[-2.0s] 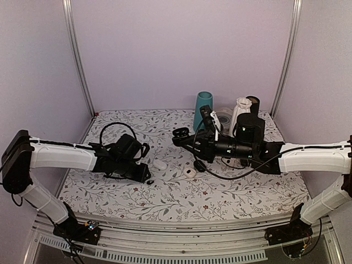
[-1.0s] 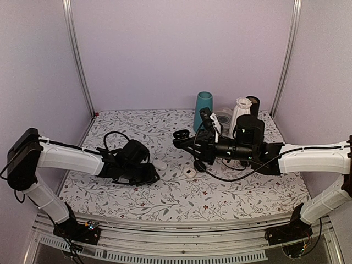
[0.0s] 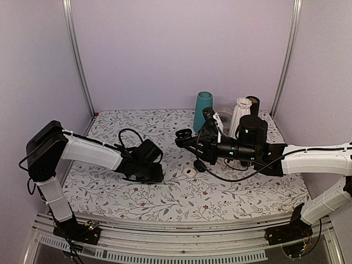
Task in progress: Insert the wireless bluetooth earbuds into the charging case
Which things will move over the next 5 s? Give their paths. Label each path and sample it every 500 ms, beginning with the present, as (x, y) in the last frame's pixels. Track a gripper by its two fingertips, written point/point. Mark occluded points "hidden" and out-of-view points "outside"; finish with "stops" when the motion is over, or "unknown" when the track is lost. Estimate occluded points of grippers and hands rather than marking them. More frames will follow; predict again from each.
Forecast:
black charging case: (184, 138) (184, 138) (183, 139) (183, 139) (183, 140) (182, 141) (181, 143) (180, 144) (177, 145) (173, 143) (166, 135)
black earbud: (150, 182) hidden (147, 185) hidden hidden hidden hidden hidden hidden hidden (153, 106)
robot's left gripper: (155, 179)/(163, 178) (152, 185)/(161, 185) (152, 180)/(161, 180) (144, 178)/(152, 179) (142, 181)/(150, 183) (143, 181)/(150, 183) (144, 182)/(149, 183) (145, 182)/(148, 183) (149, 162)/(152, 162) (148, 120)/(151, 120) (147, 103)/(150, 103)
robot's right gripper: (184, 144)/(187, 142) (184, 144)/(187, 142) (184, 145)/(186, 143) (184, 145)/(186, 143) (184, 146)/(186, 143) (183, 148)/(185, 145) (182, 149)/(185, 146) (182, 150)/(184, 147) (179, 156)/(181, 154) (175, 151)/(177, 149) (166, 142)/(167, 140)

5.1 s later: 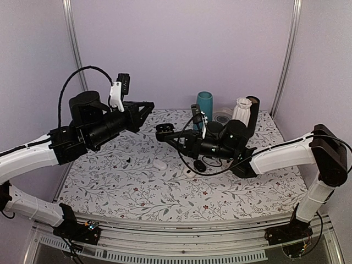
black charging case: (164, 133) (164, 122) (164, 120) (164, 120) (164, 119) (163, 119) (163, 119) (163, 119) (163, 118) (163, 117) (164, 115)
black earbud: (153, 106) (159, 112) (160, 113) stops
robot's left gripper: (150, 105)/(153, 105) (156, 109)/(159, 110) (157, 110)/(160, 112) (157, 110)/(160, 112) (158, 110)/(161, 112) (158, 111)/(161, 113) (157, 111)/(160, 113) (155, 111)/(158, 113) (156, 113)/(160, 116) (155, 114)/(162, 119) (149, 115)/(160, 122)
robot's right gripper: (166, 138)/(167, 136) (166, 127)/(167, 126) (164, 126)/(166, 125) (165, 126)/(166, 124) (164, 125)/(166, 123) (164, 125)/(165, 123) (164, 125)/(165, 123) (164, 125)/(165, 123) (164, 125)/(165, 123) (164, 123)/(165, 121) (164, 122)/(166, 119)

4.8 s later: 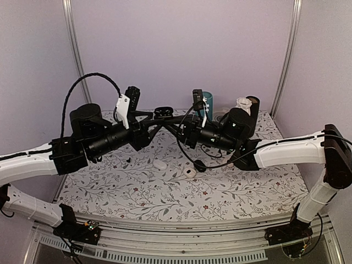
black charging case: (163, 116) (164, 114) (163, 115) (161, 118) (159, 121) (159, 121) (159, 120) (158, 120) (167, 119) (171, 121) (173, 123)
black earbud: (160, 116) (161, 114) (160, 115) (158, 118) (156, 120) (156, 120) (155, 120) (155, 120) (164, 119) (168, 121) (170, 123)
robot's left gripper: (153, 115)/(163, 122) (142, 113)/(153, 120) (141, 112)/(151, 117) (143, 110)/(152, 116) (144, 112)/(153, 117) (146, 110)/(155, 116) (148, 109)/(158, 116) (125, 97)/(135, 99) (124, 131)/(133, 129) (123, 156)/(130, 154) (123, 160)/(129, 159)
robot's right gripper: (164, 122)/(166, 120) (165, 122)/(166, 119) (164, 123)/(165, 120) (162, 127)/(163, 123) (160, 129)/(162, 125) (159, 130)/(160, 126) (159, 128)/(161, 124) (160, 128)/(161, 124) (168, 127)/(170, 123) (173, 129)/(175, 125) (175, 130)/(177, 126)

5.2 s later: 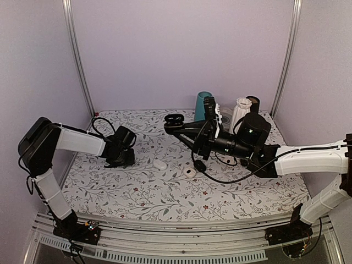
black charging case: (174, 124) (174, 124) (174, 125) (176, 128) (178, 131) (180, 135) (182, 138) (179, 156) (174, 170) (170, 178) (176, 177)
black earbud: (171, 124) (171, 124) (171, 125) (173, 128) (175, 131) (177, 135) (179, 138) (177, 157) hidden hidden hidden
black earbud: hidden hidden hidden hidden hidden hidden (163, 181) (167, 167) (167, 168) hidden hidden
robot's left gripper: (123, 160)/(130, 160) (125, 160)/(131, 160) (128, 160)/(132, 160) (142, 168)/(146, 169) (149, 185)/(153, 187) (158, 187)/(161, 189) (161, 181)/(162, 182) (165, 166)/(166, 168) (164, 165)/(165, 168) (164, 176)/(165, 179) (165, 173)/(166, 177)
robot's right gripper: (175, 131)/(177, 127) (175, 132)/(177, 128) (175, 132)/(177, 128) (175, 132)/(177, 128) (175, 134)/(177, 130) (176, 135)/(178, 131) (183, 145)/(186, 142) (181, 165)/(183, 161) (177, 180)/(178, 175) (174, 184)/(174, 179) (173, 186)/(173, 182)

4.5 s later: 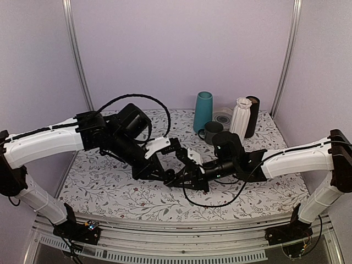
black charging case: (170, 178) (176, 177) (188, 162) (201, 139) (202, 137) (201, 135) (200, 134) (200, 134) stops
black earbud: hidden hidden (186, 163) (198, 139) (199, 137) (198, 135) (198, 134) (197, 134) stops
robot's left gripper: (164, 176)/(165, 179) (165, 173)/(166, 177) (159, 178)/(161, 181) (162, 187)/(165, 192) (159, 182)/(167, 191) (156, 185)/(167, 192) (153, 186)/(165, 193) (148, 184)/(161, 191) (142, 182)/(153, 187) (144, 181)/(153, 185) (145, 180)/(154, 181)
robot's right gripper: (174, 184)/(174, 179) (173, 186)/(173, 182) (192, 170)/(194, 166) (201, 144)/(205, 141) (202, 143)/(205, 140) (201, 139)/(204, 136) (200, 139)/(204, 136) (200, 140)/(203, 137) (199, 139)/(203, 136) (199, 140)/(202, 137) (197, 142)/(201, 139)

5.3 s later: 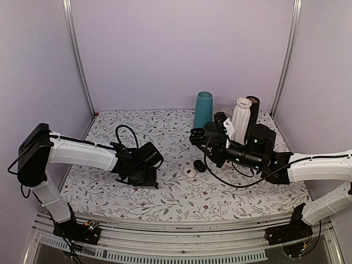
black charging case: (197, 136) (198, 137) (209, 135) (212, 138) (213, 139) (211, 141) (198, 147) (181, 143) (167, 134) (163, 128) (163, 129)
black earbud: (194, 136) (195, 137) (207, 135) (210, 138) (211, 139) (209, 141) (196, 147) (178, 143) hidden hidden hidden
black earbud: (156, 185) (156, 185) (156, 185) hidden hidden hidden hidden (153, 119) (164, 119) hidden hidden
robot's left gripper: (145, 181)/(154, 181) (151, 182)/(160, 181) (151, 182)/(159, 181) (152, 185)/(160, 183) (152, 184)/(158, 183) (153, 183)/(157, 182) (152, 159)/(156, 158) (149, 119)/(153, 119) (161, 104)/(164, 106) (173, 113)/(176, 116) (169, 113)/(172, 116)
robot's right gripper: (197, 142)/(200, 139) (198, 144)/(201, 141) (210, 142)/(212, 138) (212, 144)/(215, 141) (213, 146)/(216, 143) (212, 148)/(215, 144) (201, 156)/(204, 153) (182, 148)/(184, 145) (168, 140)/(169, 138) (163, 135)/(163, 132) (164, 135)/(164, 132)

